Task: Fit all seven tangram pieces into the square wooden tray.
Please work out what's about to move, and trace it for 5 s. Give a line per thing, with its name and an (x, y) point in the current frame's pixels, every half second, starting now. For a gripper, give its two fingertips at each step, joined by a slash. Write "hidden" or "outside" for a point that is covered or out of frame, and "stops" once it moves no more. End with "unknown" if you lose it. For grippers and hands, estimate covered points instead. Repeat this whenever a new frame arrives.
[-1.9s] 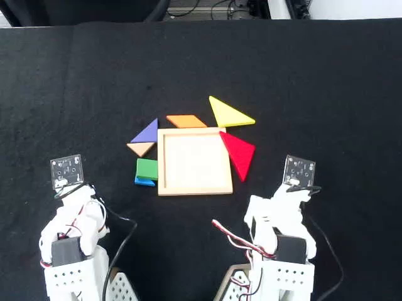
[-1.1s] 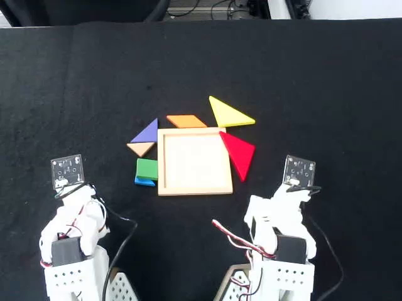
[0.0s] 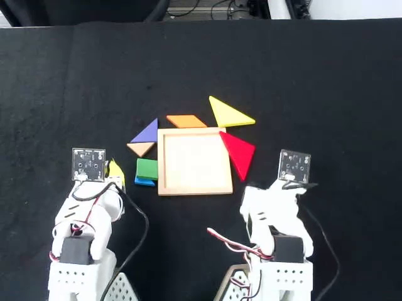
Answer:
left gripper: (113, 159)/(108, 160) (79, 144)/(73, 146) (99, 147)/(94, 149) (94, 149)/(89, 150) (107, 158)/(100, 158) (117, 164)/(109, 164) (117, 164)/(109, 164) (117, 164)/(110, 164) (119, 164)/(111, 164) stops
right gripper: (259, 184)/(264, 186) (259, 136)/(264, 137) (255, 135)/(268, 130) (256, 115)/(278, 94) (247, 138)/(261, 115) (238, 157)/(248, 134) (235, 163)/(248, 141) (235, 163)/(250, 142) stops

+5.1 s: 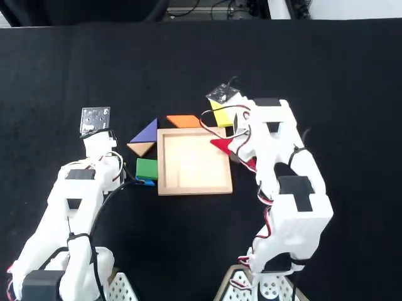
large red triangle: (239, 151) (216, 159) (191, 167) (197, 140) hidden (196, 165) (196, 163) (195, 165) (192, 169) (191, 173) (191, 176)
right gripper: (237, 161)/(250, 144) (218, 168)/(230, 151) (197, 176)/(209, 159) (200, 151)/(211, 136) (206, 161)/(218, 146) (209, 167)/(220, 152) (211, 165)/(222, 149) (209, 164)/(219, 149) (204, 167)/(213, 153) (199, 160)/(208, 145) (195, 145)/(203, 131)

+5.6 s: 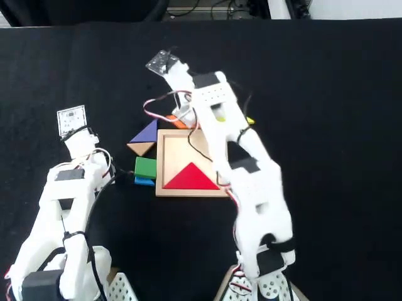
large red triangle: (192, 179) (192, 181) (192, 183) (192, 184) (192, 184) (192, 187) stops
orange parallelogram: (186, 122) (186, 122) (186, 122) (186, 121) (187, 116) (193, 95) (220, 116) (252, 157) (250, 159) stops
square wooden tray: (193, 163) (193, 165) (192, 166) (192, 167) (192, 168) (193, 171) stops
right gripper: (189, 129)/(198, 113) (189, 130)/(194, 113) (190, 131)/(191, 113) (190, 131)/(189, 113) (191, 127)/(189, 110) (196, 104)/(195, 88) (219, 122)/(223, 109) (245, 159)/(258, 150) (244, 159)/(258, 153) (240, 159)/(256, 152) (237, 159)/(256, 151)

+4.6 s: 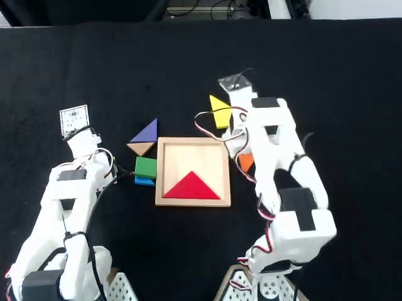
orange parallelogram: (247, 158) (247, 159) (244, 159) (240, 161) (239, 166) (239, 169) (240, 169) (240, 170) (241, 169) (239, 162) (212, 166)
right gripper: (239, 159)/(256, 152) (237, 159)/(256, 151) (234, 160)/(254, 151) (231, 161)/(251, 152) (230, 161)/(251, 151) (230, 171)/(249, 159) (232, 175)/(249, 162) (233, 174)/(247, 163) (236, 173)/(246, 162) (234, 166)/(244, 156) (207, 170)/(217, 160)

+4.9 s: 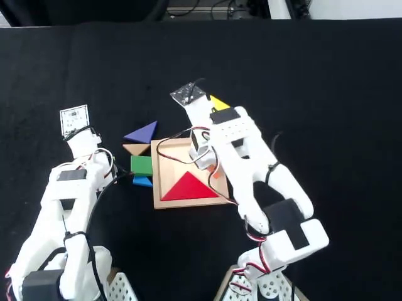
orange parallelogram: (212, 165) (213, 169) (213, 174) (214, 175) (214, 175) (214, 174) (213, 173) (212, 172) (212, 172) stops
right gripper: (207, 169)/(217, 159) (206, 175)/(217, 163) (206, 180)/(217, 168) (206, 181)/(217, 169) (207, 179)/(218, 167) (207, 176)/(218, 164) (202, 172)/(214, 160) (197, 168)/(209, 156) (198, 174)/(210, 161) (203, 174)/(215, 161) (238, 159)/(250, 146)

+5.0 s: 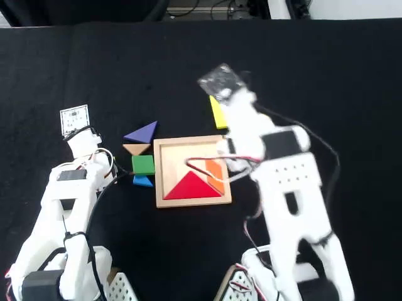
large red triangle: (192, 189) (192, 189) (192, 189) (192, 190) (192, 194) (192, 198) (192, 201) (192, 201) (192, 201) (192, 201) (195, 210)
orange parallelogram: (214, 175) (214, 175) (214, 175) (214, 176) (214, 180) (214, 183) (214, 186) (214, 186) (214, 186) (214, 186) (215, 192)
large yellow triangle: (228, 115) (228, 115) (228, 115) (224, 116) (202, 125) (181, 133) (168, 138) (168, 138) (168, 138) (168, 138) (173, 143)
square wooden tray: (192, 171) (192, 171) (192, 171) (192, 172) (191, 176) (191, 181) (190, 183) (190, 183) (190, 183) (190, 183) (192, 192)
left gripper: (110, 164)/(103, 166) (110, 164)/(103, 166) (110, 164)/(103, 166) (111, 164)/(105, 166) (113, 164)/(106, 165) (114, 163)/(107, 165) (119, 160)/(111, 161) (139, 149)/(132, 147) (165, 135)/(160, 130) (173, 134)/(165, 127) (183, 153)/(163, 136)
right gripper: (238, 159)/(250, 146) (257, 165)/(269, 154) (251, 119)/(264, 108) (234, 107)/(248, 97) (212, 110)/(224, 99) (189, 113)/(200, 101) (199, 122)/(210, 109) (240, 143)/(252, 133) (268, 165)/(281, 159) stops

